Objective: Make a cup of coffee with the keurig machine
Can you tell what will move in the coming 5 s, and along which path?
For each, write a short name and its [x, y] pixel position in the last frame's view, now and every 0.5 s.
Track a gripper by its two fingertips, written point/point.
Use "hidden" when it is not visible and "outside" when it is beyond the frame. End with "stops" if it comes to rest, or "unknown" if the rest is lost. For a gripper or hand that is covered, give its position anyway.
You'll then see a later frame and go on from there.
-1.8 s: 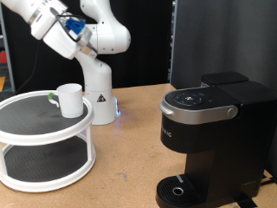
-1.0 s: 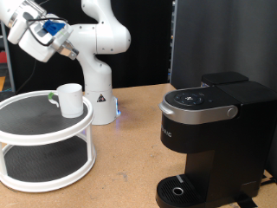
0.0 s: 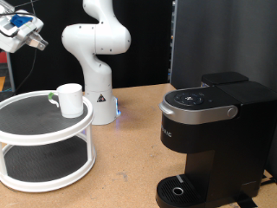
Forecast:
white mug with green-taped handle: [70, 101] [70, 101] [70, 101] [70, 101] [70, 101] [70, 101] [70, 101] [70, 101] [70, 101] [69, 100] [68, 93]
robot gripper: [43, 47]/[47, 43] [45, 57]/[48, 54] [46, 68]/[50, 64] [49, 80]/[54, 76] [46, 85]/[56, 77] [44, 92]/[59, 82] [47, 99]/[61, 88] [49, 100]/[60, 90] [50, 101]/[58, 93] [52, 99]/[56, 94] [52, 91]/[54, 88]

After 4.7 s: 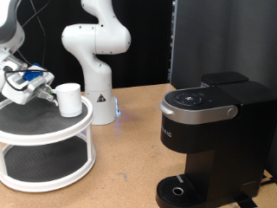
white mug with green-taped handle: [68, 100] [68, 87] [68, 75] [74, 78] [93, 84] [111, 91] [130, 97] [134, 112] [139, 127] [141, 135] [142, 143]
robot gripper: [52, 98]/[55, 95] [52, 86]/[54, 83] [51, 74]/[53, 70] [58, 77]/[61, 74] [76, 83]/[79, 79] [94, 88]/[97, 85] [113, 94]/[115, 91] [117, 109]/[119, 105] [122, 123]/[124, 119] [124, 131]/[126, 128] [125, 138]/[128, 135]

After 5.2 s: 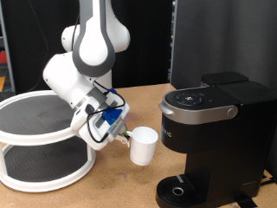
white mug with green-taped handle: [143, 146] [149, 151] [157, 158] [166, 162] [174, 166] [176, 172] [176, 175] stops
robot gripper: [126, 141]/[128, 137] [133, 146]/[135, 142] [141, 152]/[143, 149] [149, 156]/[151, 152] [156, 160]/[159, 157] [159, 166]/[161, 162] [159, 171]/[162, 166] [153, 171]/[159, 158] [145, 163]/[153, 143] [135, 145]/[142, 126] [139, 132]/[144, 112]

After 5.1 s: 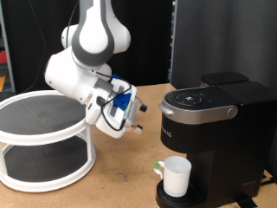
robot gripper: [140, 130]/[145, 109] [142, 111]/[146, 89] [153, 84]/[153, 62] [160, 71]/[158, 54] [167, 58]/[163, 46] [172, 51]/[168, 41] [181, 50]/[173, 42] [192, 51]/[178, 44] [204, 52]/[182, 47] [204, 54]/[182, 45] [207, 53]/[185, 42]

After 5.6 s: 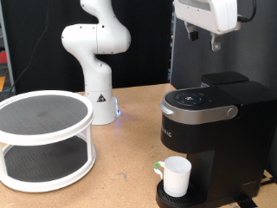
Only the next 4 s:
robot gripper: [215, 49]/[194, 37] [213, 48]/[192, 39] [205, 66]/[188, 56] [195, 79]/[188, 74] [188, 91]/[185, 88] [189, 97]/[186, 95] [190, 99]/[186, 97] [190, 100]/[187, 98] [193, 99]/[189, 97]

